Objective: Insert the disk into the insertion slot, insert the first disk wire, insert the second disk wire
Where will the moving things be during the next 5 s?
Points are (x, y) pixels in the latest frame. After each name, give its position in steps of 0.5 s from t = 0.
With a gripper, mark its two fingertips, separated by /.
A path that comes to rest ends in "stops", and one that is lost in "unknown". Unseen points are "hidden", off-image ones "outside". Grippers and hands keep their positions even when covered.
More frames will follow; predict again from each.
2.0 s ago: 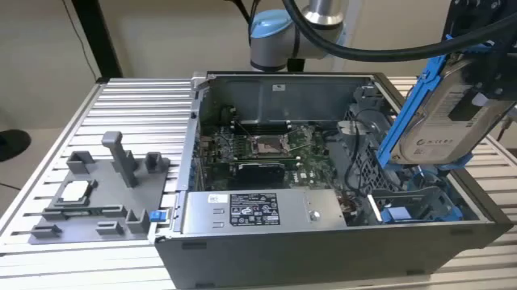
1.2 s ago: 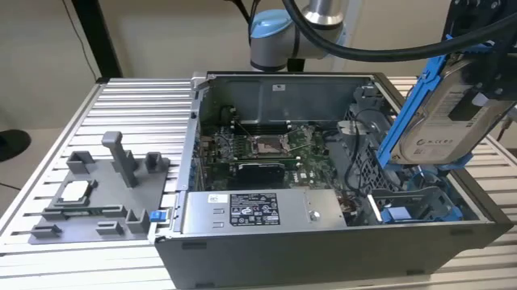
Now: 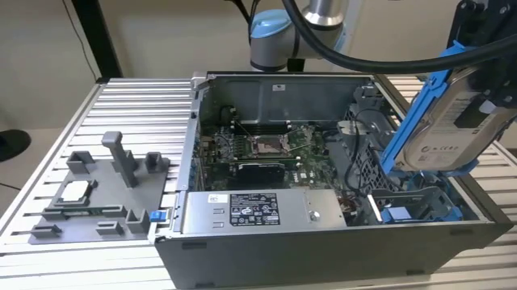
hard disk in blue caddy: (460, 115) (462, 118) (464, 120) (464, 121) (464, 126) (463, 133) (462, 137) (460, 141) (459, 144) stops
gripper: (455, 118)/(455, 118) (458, 121)/(458, 121) (459, 123)/(459, 123) (459, 123)/(459, 123) (458, 130)/(458, 130) (457, 136)/(457, 136) (457, 141)/(457, 141) (456, 145)/(456, 145) (454, 147)/(454, 147) stops

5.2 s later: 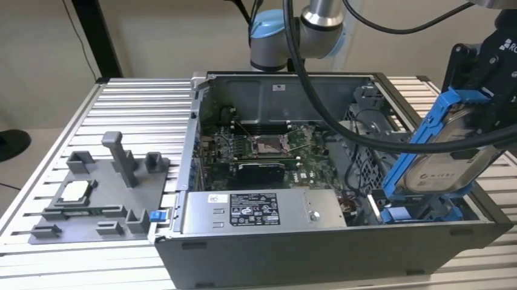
hard disk in blue caddy: (457, 146) (454, 148) (451, 150) (449, 152) (448, 154) (445, 157) stops
gripper: (451, 149)/(451, 149) (449, 150)/(449, 150) (445, 154)/(445, 154) (442, 155)/(442, 155) (440, 156)/(440, 156) (438, 159)/(438, 159) (436, 160)/(436, 160) (434, 162)/(434, 162) (435, 163)/(435, 163) (436, 162)/(436, 162) (438, 159)/(438, 159)

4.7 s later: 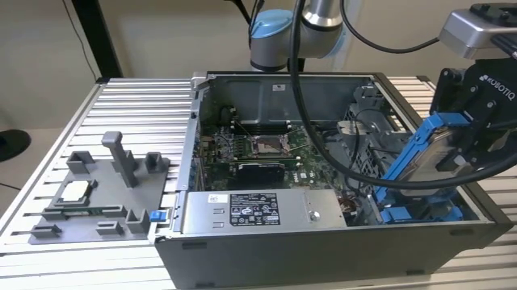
hard disk in blue caddy: (443, 159) (443, 160) (443, 160) (443, 160) (443, 160) (440, 164) (436, 168) (432, 173) (428, 177) (413, 196) (402, 211)
gripper: (437, 161)/(437, 161) (438, 160)/(438, 160) (439, 161)/(439, 161) (438, 162)/(438, 162) (437, 163)/(437, 163) (434, 166)/(434, 166) (430, 170)/(430, 170) (427, 175)/(427, 175) (424, 179)/(424, 179) (413, 149)/(448, 200) (417, 142)/(454, 194)

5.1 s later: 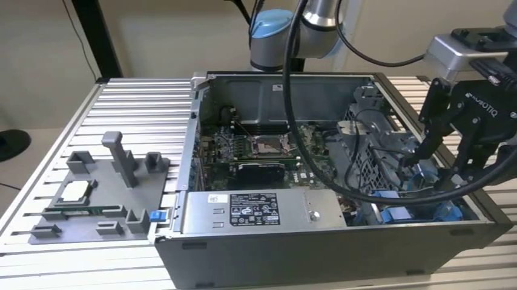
gripper: (418, 142)/(455, 193) (411, 139)/(446, 189) (403, 134)/(436, 181) (403, 133)/(435, 179) (400, 136)/(433, 181) (399, 136)/(432, 182) (412, 163)/(412, 163) stops

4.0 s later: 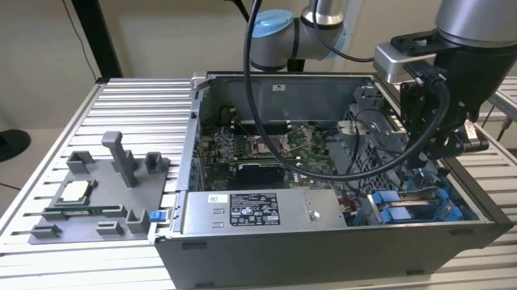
gripper: (412, 161)/(412, 161) (411, 161)/(411, 161) (411, 161)/(411, 161) (413, 165)/(413, 165) (417, 172)/(417, 172) (420, 176)/(420, 176) (422, 177)/(422, 177) (427, 177)/(427, 177) stops

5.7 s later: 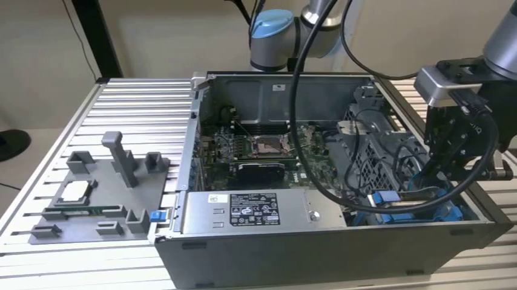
gripper: (428, 179)/(428, 179) (426, 181)/(426, 181) (425, 182)/(425, 182) (424, 183)/(424, 183) (424, 184)/(424, 184) (424, 185)/(424, 185) (424, 186)/(424, 186) stops

